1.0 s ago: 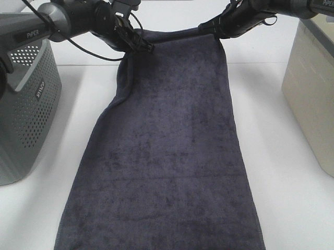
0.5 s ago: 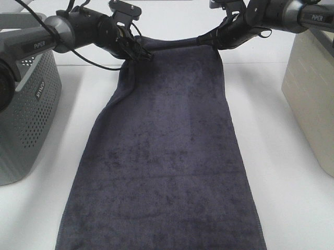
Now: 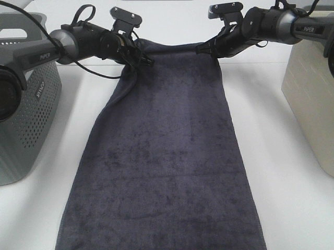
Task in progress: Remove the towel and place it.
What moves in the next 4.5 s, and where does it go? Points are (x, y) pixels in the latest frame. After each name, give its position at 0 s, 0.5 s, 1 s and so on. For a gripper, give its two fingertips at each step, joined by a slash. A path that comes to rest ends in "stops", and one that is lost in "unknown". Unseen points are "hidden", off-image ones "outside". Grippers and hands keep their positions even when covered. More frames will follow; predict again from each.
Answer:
left gripper: (139, 67)/(135, 67) (137, 70)/(133, 70) (134, 78)/(129, 77) (131, 63)/(117, 61) (116, 44)/(82, 38) (49, 12)/(8, 8) outside outside outside outside
right gripper: (211, 55)/(215, 57) (208, 59)/(214, 59) (206, 62)/(215, 61) (211, 55)/(230, 53) (219, 37)/(252, 34) outside outside outside outside outside

